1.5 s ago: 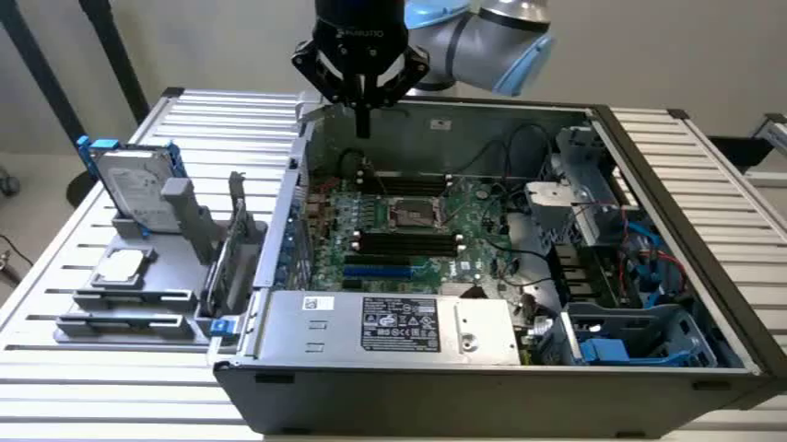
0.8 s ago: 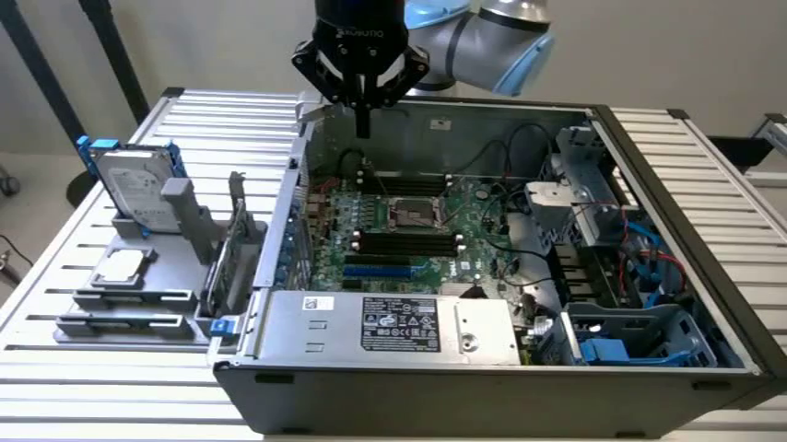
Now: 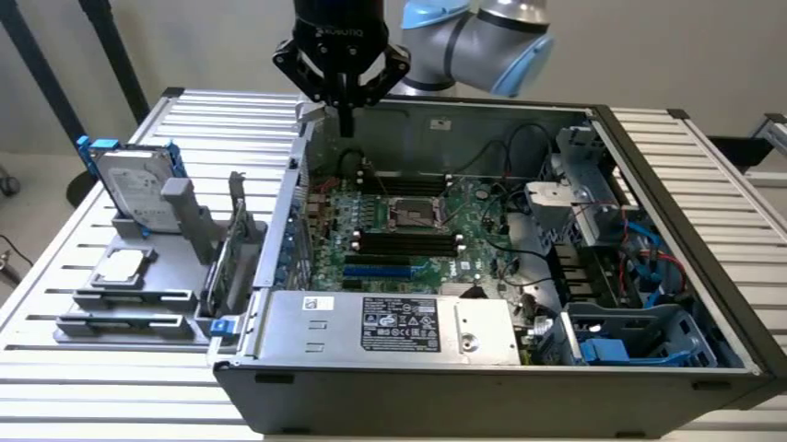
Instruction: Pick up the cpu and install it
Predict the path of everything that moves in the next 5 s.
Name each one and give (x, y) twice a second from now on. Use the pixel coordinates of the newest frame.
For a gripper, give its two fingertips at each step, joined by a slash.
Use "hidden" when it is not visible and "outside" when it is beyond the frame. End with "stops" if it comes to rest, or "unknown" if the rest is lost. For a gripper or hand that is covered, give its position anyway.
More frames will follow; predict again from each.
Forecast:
gripper: (351, 134)/(350, 134) (330, 133)/(330, 133) (309, 132)/(309, 132) (289, 131)/(288, 131) (268, 131)/(267, 131) (247, 131)/(247, 131) (226, 132)/(226, 132) (206, 133)/(205, 133) (185, 135)/(185, 135) (164, 137)/(164, 136) (144, 138)/(143, 138)

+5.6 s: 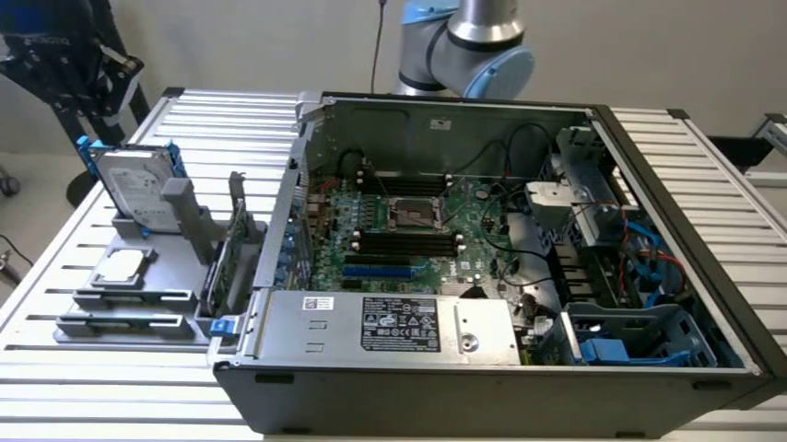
gripper: (120, 142)/(120, 142) (101, 145)/(100, 145) (80, 146)/(80, 146) (65, 146)/(64, 146) (65, 146)/(64, 146) (65, 146)/(64, 146) (66, 146)/(64, 146) (74, 147)/(55, 145) (84, 153)/(46, 150) (87, 163)/(43, 160) (88, 174)/(44, 170)

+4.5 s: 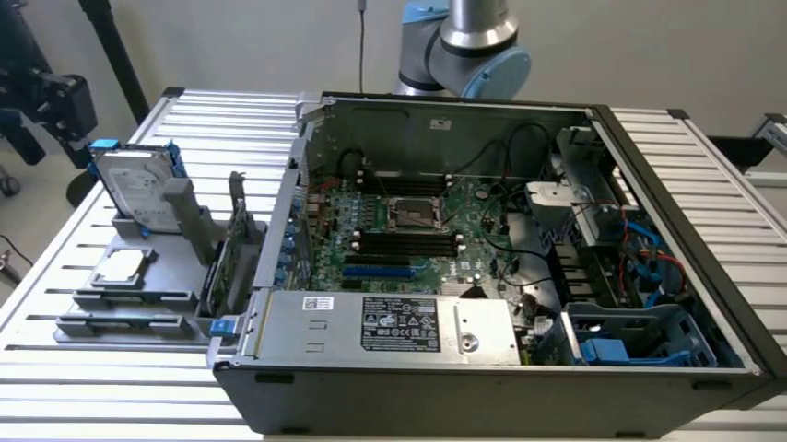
gripper: (87, 163)/(43, 160) (88, 174)/(44, 170) (97, 181)/(54, 177) (111, 187)/(67, 184) (114, 192)/(71, 191) (113, 198)/(70, 196) (108, 205)/(65, 204) (105, 220)/(62, 219) (108, 231)/(65, 229) (120, 237)/(77, 236) (124, 239)/(82, 238)

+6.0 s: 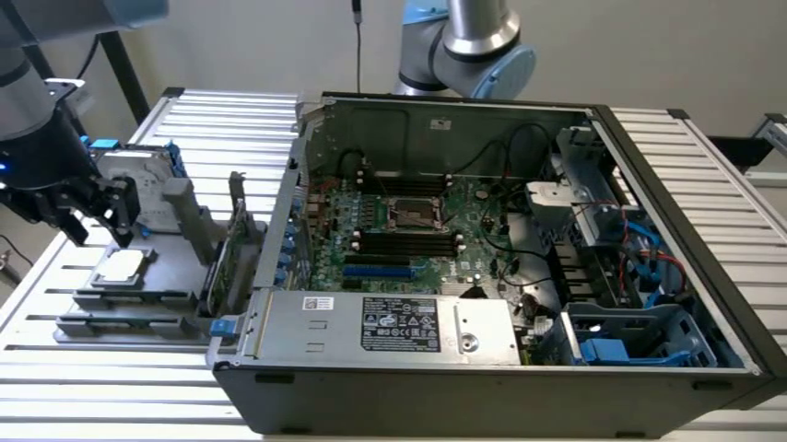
gripper: (126, 243)/(85, 242) (127, 246)/(86, 244) (130, 250)/(89, 249) (134, 254)/(94, 252) (138, 255)/(98, 253) (138, 257)/(100, 255) (139, 259)/(101, 257) (142, 259)/(99, 257) stops

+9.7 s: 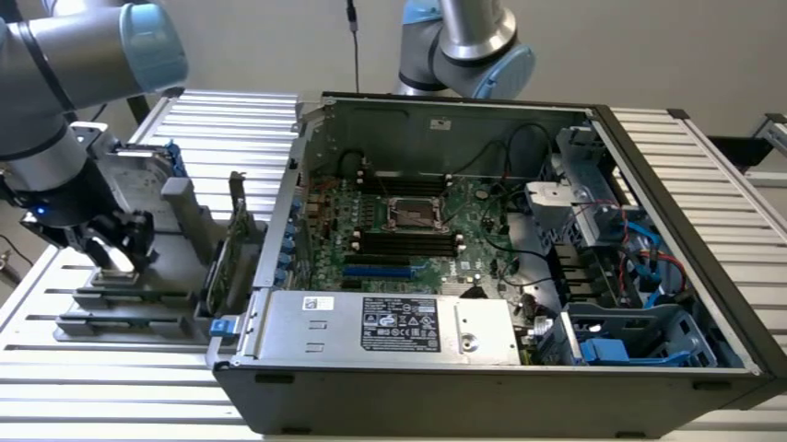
square silver cpu: (120, 260) (117, 254) (113, 246) (110, 234) (107, 222) (104, 210) (101, 198) (108, 183) (117, 168) (132, 156) (147, 145)
gripper: (138, 266)/(105, 264) (137, 262)/(103, 260) (131, 254)/(96, 251) (124, 242)/(88, 240) (119, 230)/(82, 228) (120, 217)/(81, 215) (123, 204)/(83, 201) (129, 190)/(88, 186) (141, 174)/(98, 171) (153, 158)/(109, 154) (170, 147)/(125, 142)

